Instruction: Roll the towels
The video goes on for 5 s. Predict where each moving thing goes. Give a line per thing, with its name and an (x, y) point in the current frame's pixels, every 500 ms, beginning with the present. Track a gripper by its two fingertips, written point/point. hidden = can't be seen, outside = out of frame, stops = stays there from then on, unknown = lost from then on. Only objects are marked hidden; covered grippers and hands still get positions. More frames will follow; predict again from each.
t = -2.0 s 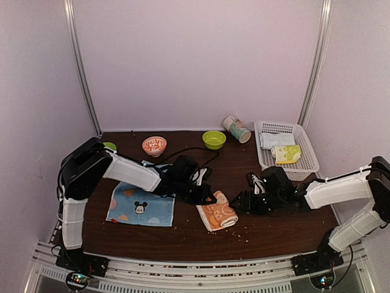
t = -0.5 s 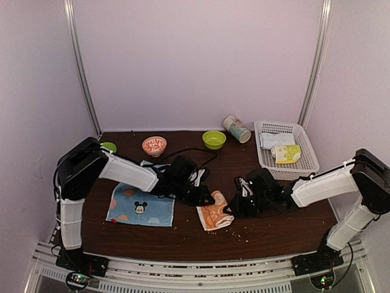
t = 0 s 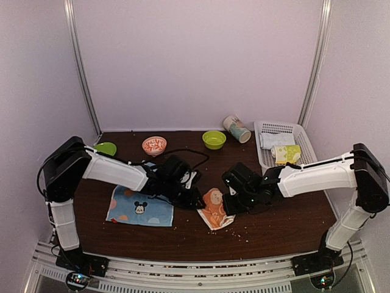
orange patterned towel: (216, 209) (213, 210) (212, 211) (209, 211) (207, 213) (206, 214) (206, 214) (207, 214) (208, 214) stops
robot's left gripper: (201, 206)/(205, 206) (198, 208)/(199, 208) (197, 209)/(197, 209) (198, 209)/(198, 209) (196, 211)/(196, 211) (190, 204)/(192, 204) (200, 195)/(201, 195) (205, 200)/(205, 200) (206, 201)/(206, 201) stops
robot's right gripper: (225, 208)/(227, 208) (222, 209)/(223, 208) (219, 211)/(221, 210) (210, 213)/(212, 212) (203, 219)/(206, 217) (201, 220)/(205, 219) (201, 220)/(205, 219) (202, 221)/(211, 218) (207, 216)/(215, 213) (216, 222)/(221, 220) (212, 209)/(216, 208)

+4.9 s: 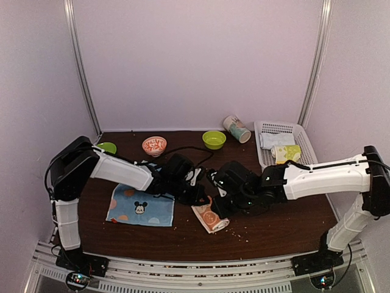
robot's right gripper: (212, 209)/(216, 207) (217, 223)/(220, 222) (213, 226)/(219, 224) (211, 226)/(226, 220) (205, 212)/(225, 210) (202, 221)/(223, 217) (198, 224)/(218, 218) (200, 225)/(218, 218) (200, 227)/(222, 219) (209, 209)/(227, 207) (202, 215)/(216, 215)

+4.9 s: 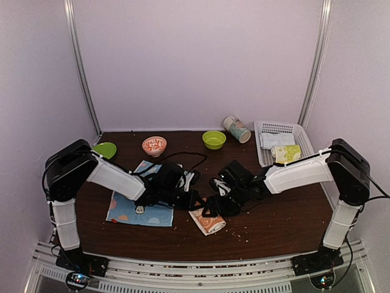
orange patterned towel: (207, 217) (204, 218) (204, 213) (223, 186) (242, 159) (259, 137) (274, 146) (287, 155) (289, 158) (290, 159) (290, 161)
robot's left gripper: (205, 206)/(205, 206) (204, 206)/(204, 206) (203, 206)/(203, 206) (197, 206)/(201, 206) (181, 181)/(190, 181) (163, 181)/(173, 181) (160, 186)/(170, 186) (163, 191)/(171, 191) (165, 190)/(174, 190) (167, 193)/(175, 193) (169, 192)/(177, 192)
robot's right gripper: (203, 215)/(217, 215) (195, 217)/(209, 216) (198, 219)/(203, 219) (197, 221)/(199, 221) (216, 206)/(219, 206) (265, 129)/(268, 130) (290, 136)/(291, 139) (295, 150)/(296, 153) (293, 157)/(294, 159) (292, 158)/(293, 160) (292, 160)/(294, 164)

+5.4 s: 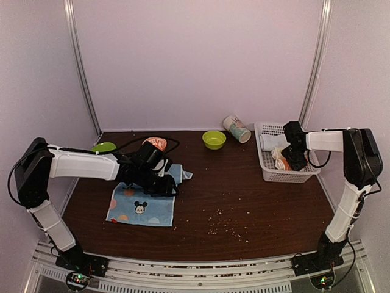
robot's left gripper: (170, 194)/(178, 193) (171, 194)/(179, 193) (173, 194)/(181, 193) (173, 193)/(181, 193) (173, 194)/(181, 194) (173, 195)/(181, 195) (173, 196)/(181, 196) (173, 196)/(181, 197) (170, 191)/(178, 191) (157, 180)/(166, 180) (114, 188)/(136, 184)
robot's right gripper: (289, 157)/(297, 169) (289, 152)/(301, 168) (286, 148)/(300, 162) (274, 157)/(284, 158) (277, 164)/(291, 163) (281, 166)/(294, 165) (279, 161)/(294, 161) (278, 146)/(296, 149) (284, 155)/(291, 158) (279, 148)/(294, 153) (230, 168)/(246, 166)

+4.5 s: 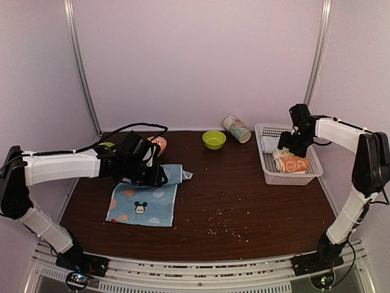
blue polka-dot Mickey towel: (146, 195) (146, 195) (146, 195) (147, 194) (149, 193) (149, 193) (149, 193) (156, 194) (171, 195) (178, 196) (176, 194)
robot's left gripper: (157, 180)/(166, 180) (114, 188)/(136, 184) (100, 202)/(119, 193) (95, 200)/(115, 192) (95, 204)/(114, 196) (105, 208)/(124, 202) (106, 216)/(119, 210) (128, 217)/(128, 217) (184, 202)/(189, 201) (163, 202)/(186, 198) (125, 204)/(149, 200)
robot's right gripper: (279, 148)/(294, 153) (230, 168)/(246, 166) (160, 222)/(173, 211) (159, 228)/(169, 218) (196, 222)/(196, 221) (236, 225)/(248, 215) (210, 215)/(223, 207) (215, 202)/(228, 194) (236, 184)/(250, 179) (222, 207)/(236, 201) (205, 201)/(217, 201)

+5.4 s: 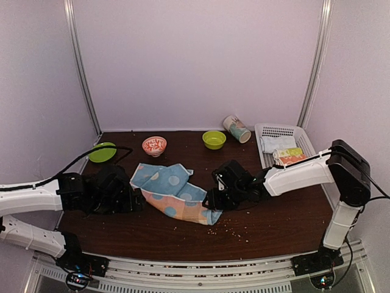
blue polka-dot Mickey towel: (174, 193) (176, 193) (189, 193) (203, 204) (203, 203) (204, 204) (206, 203) (202, 204) (196, 208) (198, 209) (195, 209)
robot's left gripper: (121, 204)/(145, 200) (117, 205)/(141, 201) (111, 194)/(133, 188) (134, 189)/(151, 187) (131, 192)/(144, 189) (138, 189)/(146, 188) (147, 189)/(147, 189) (136, 186)/(136, 186) (131, 220)/(134, 219) (126, 221)/(141, 216) (130, 210)/(147, 203)
robot's right gripper: (203, 204)/(214, 205) (207, 205)/(207, 205) (234, 195)/(234, 194) (252, 207)/(253, 207) (253, 208)/(253, 208) (253, 207)/(254, 207) (255, 205)/(256, 205) (251, 191)/(252, 191) (245, 194)/(245, 194) stops

